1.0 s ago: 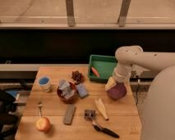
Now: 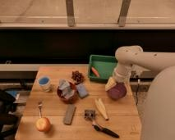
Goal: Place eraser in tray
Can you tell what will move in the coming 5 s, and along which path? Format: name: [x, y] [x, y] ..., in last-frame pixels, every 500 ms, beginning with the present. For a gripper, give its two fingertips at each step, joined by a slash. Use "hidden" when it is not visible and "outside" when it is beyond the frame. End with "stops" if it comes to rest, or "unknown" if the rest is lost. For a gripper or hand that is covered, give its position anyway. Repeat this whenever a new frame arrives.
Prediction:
robot's right gripper: [109, 89]/[127, 86] [109, 89]/[127, 86] [109, 89]/[127, 86] [104, 91]/[122, 87] [87, 96]/[104, 89] [76, 98]/[92, 89] [76, 100]/[91, 91] [74, 107]/[88, 98] [66, 110]/[82, 101] [60, 114]/[77, 105] [66, 115]/[82, 107]

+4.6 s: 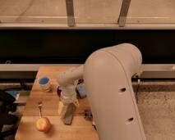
gray rectangular eraser: [69, 115] [69, 115] [69, 115] [69, 115] [70, 115] [77, 104] [88, 86] [91, 79] [94, 73] [98, 65] [106, 63]
robot's right gripper: [61, 114]/[77, 106] [66, 116]/[83, 108] [60, 118]/[77, 109] [65, 116]/[74, 111] [69, 113]/[70, 112] [78, 102]/[79, 101] [91, 82]/[92, 82] [97, 73]/[98, 73] [97, 73]/[98, 73] [99, 62]/[100, 61] [111, 57]/[112, 57]

